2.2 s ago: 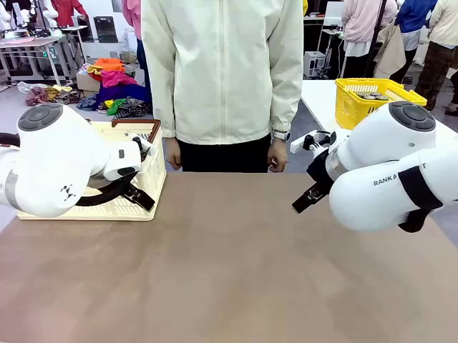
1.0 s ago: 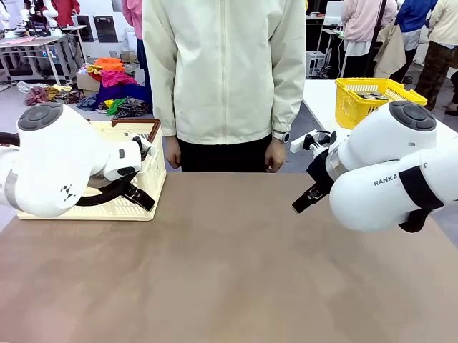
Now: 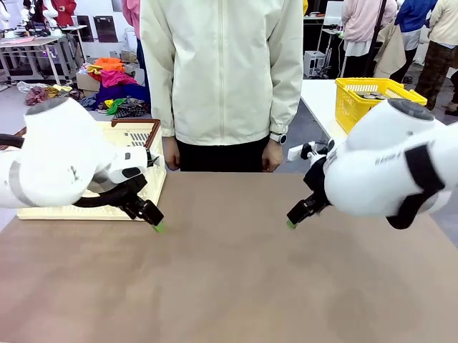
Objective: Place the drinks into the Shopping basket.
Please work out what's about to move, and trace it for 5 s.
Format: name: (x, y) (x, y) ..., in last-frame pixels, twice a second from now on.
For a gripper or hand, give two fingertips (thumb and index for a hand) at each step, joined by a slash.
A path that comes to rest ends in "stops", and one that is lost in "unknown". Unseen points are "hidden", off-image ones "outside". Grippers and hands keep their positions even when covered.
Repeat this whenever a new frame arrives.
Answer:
green soda can: (360, 108) (360, 108) (360, 108) (360, 108) (360, 108) (360, 108) (359, 93) (339, 80) (244, 165) (160, 242) (135, 268)
hand on the left: (177, 164)/(175, 169) (178, 163)/(176, 169) (179, 162)/(177, 168) (180, 162)/(178, 168) (191, 165)/(188, 171) (228, 169)/(223, 174) (233, 166)/(228, 170) (207, 163)/(204, 168) (185, 148)/(183, 153) (167, 136)/(167, 141) outside
hand on the right: (263, 166)/(266, 171) (264, 165)/(267, 171) (265, 164)/(268, 170) (266, 163)/(270, 169) (282, 144)/(286, 149) (336, 82)/(345, 83) (355, 79)/(366, 78) (335, 72)/(345, 68) (240, 161)/(245, 166) (157, 239)/(155, 253) (141, 256)/(138, 280)
robot's left gripper: (160, 227)/(136, 214) (124, 185)/(111, 205) outside outside outside stops
robot's right gripper: (317, 210)/(293, 223) (332, 220)/(318, 208) outside outside outside stops

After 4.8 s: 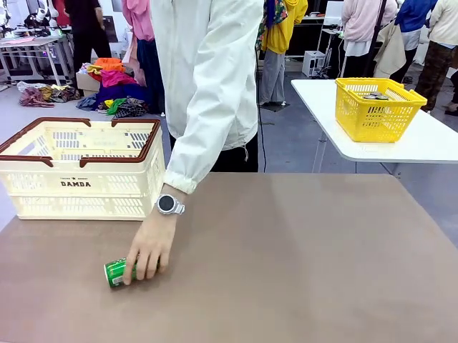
hand on the left: outside outside (167, 136)/(167, 141) (174, 147)/(174, 153) (186, 153)/(185, 159) (198, 159)/(195, 165) (186, 152)/(183, 158) (180, 155)/(178, 161) stops
hand on the right: (134, 261)/(127, 283) (152, 248)/(155, 277) (178, 220)/(185, 244) (256, 159)/(261, 161) (274, 164)/(278, 167) (291, 169)/(295, 172) (275, 162)/(278, 166) (270, 164)/(272, 170) (266, 165)/(269, 170) (263, 166)/(266, 171) (262, 166)/(264, 171)
robot's left gripper: outside outside outside (74, 195)/(60, 209) (107, 213)/(85, 216) (123, 224)/(105, 208) (137, 210)/(124, 185) (140, 225)/(130, 199) (163, 245)/(153, 218) (158, 267)/(151, 236) (151, 289)/(144, 260)

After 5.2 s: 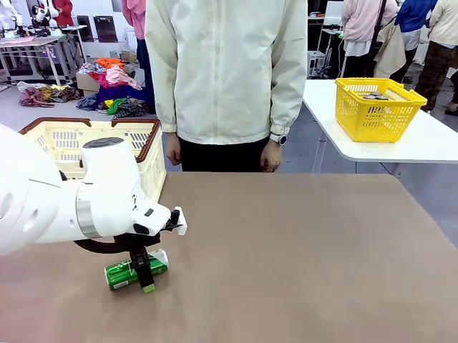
green soda can: (137, 269) (136, 271) (131, 259) (102, 219) (70, 176) (83, 178) (120, 113) (119, 138) (118, 154) (117, 170) (125, 190)
robot's left gripper: (151, 290)/(144, 262) (150, 292)/(147, 272) (150, 283)/(146, 264) (124, 229)/(116, 217) (103, 196)/(94, 188) (112, 195)/(102, 190) (148, 117)/(132, 125) (140, 146)/(119, 150) (134, 169)/(112, 170) (133, 174)/(112, 174) (130, 167)/(102, 168)

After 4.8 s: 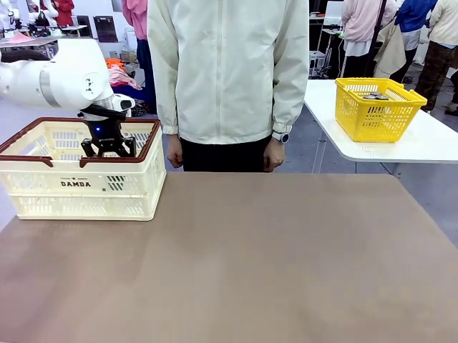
green soda can: (118, 181) (129, 195) stops
blue Pocari Sweat can: (374, 108) (374, 108) (374, 108) (374, 108) (374, 108) (377, 83) (380, 57) (356, 173) (343, 236) (341, 247) (341, 247)
hand on the left: (181, 161)/(179, 167) (181, 161)/(179, 167) (181, 161)/(179, 167) (195, 166)/(191, 172) (228, 167)/(224, 172) (226, 166)/(222, 172) (210, 163)/(206, 169) (188, 147)/(185, 152) (182, 139)/(180, 144) (183, 147)/(181, 153) (190, 164)/(187, 169)
hand on the right: (265, 166)/(267, 171) (263, 166)/(266, 171) (262, 166)/(265, 171) (279, 149)/(282, 154) (370, 76)/(380, 74) (371, 71)/(386, 67) (373, 51)/(389, 42) (346, 174)/(372, 182) (327, 239)/(363, 251) (311, 210)/(345, 221) (283, 158)/(286, 162)
robot's left gripper: (131, 172)/(109, 172) (128, 163)/(96, 163) (112, 140)/(77, 142) (59, 125)/(36, 146) (7, 185)/(11, 213) (14, 184)/(13, 210) stops

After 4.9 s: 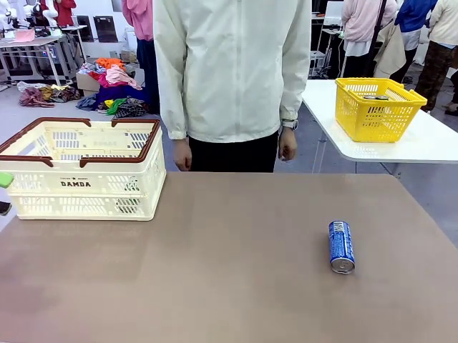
blue Pocari Sweat can: (368, 112) (368, 112) (369, 105) (370, 97) (371, 90) (327, 156) (283, 223) (267, 252) stops
hand on the left: (189, 165)/(186, 171) (196, 159)/(192, 164) (200, 161)/(197, 167) (205, 164)/(201, 170) (209, 167)/(205, 172) (198, 158)/(194, 163) (186, 149)/(184, 154) (184, 148)/(182, 153) (195, 159)/(192, 164) (200, 160)/(197, 166) (199, 154)/(196, 160)
hand on the right: (280, 156)/(283, 160) (296, 165)/(298, 169) (319, 138)/(325, 139) (342, 111)/(351, 108) (366, 84)/(377, 77) (320, 142)/(334, 147) (274, 200)/(291, 217) (260, 191)/(273, 202) (286, 163)/(291, 167) (290, 168)/(294, 171) (286, 165)/(290, 170)
robot's right gripper: outside (400, 204)/(369, 176) (380, 212)/(347, 187) (373, 230)/(335, 219) (372, 228)/(333, 218) (365, 236)/(328, 226) outside outside (442, 225)/(422, 189) (372, 226)/(337, 208) (367, 241)/(330, 231)

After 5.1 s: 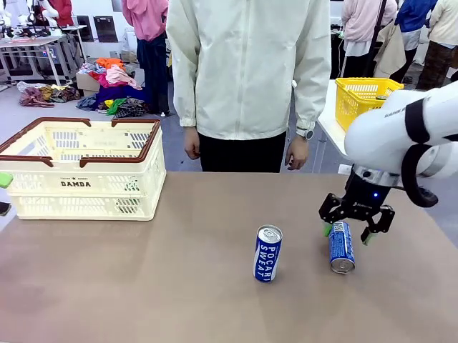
blue Pocari Sweat can: (341, 247) (341, 247) (346, 232) (355, 205) (363, 179) (358, 170) (326, 170) (234, 168) (198, 210) (193, 228) (198, 235)
hand on the left: (198, 153)/(195, 159) (185, 155)/(183, 161) (181, 158)/(179, 164) (183, 160)/(180, 166) (184, 163)/(181, 168) (184, 164)/(181, 170) (184, 165)/(181, 170) (184, 165)/(181, 171) (184, 165)/(181, 171) outside outside
hand on the right: (286, 164)/(289, 169) (272, 164)/(275, 170) (266, 164)/(269, 170) (266, 164)/(269, 170) (266, 164)/(269, 169) (267, 165)/(270, 170) (268, 166)/(270, 171) (267, 166)/(270, 171) (266, 166)/(269, 171) (266, 165)/(269, 170) outside
robot's right gripper: (365, 243)/(328, 235) (356, 258)/(322, 250) (352, 257)/(324, 250) (351, 253)/(324, 247) (368, 191)/(337, 183) (369, 187)/(338, 179) (340, 184)/(308, 176) (250, 180)/(221, 175) (220, 220)/(196, 218) (214, 237)/(191, 236) (213, 243)/(188, 246)

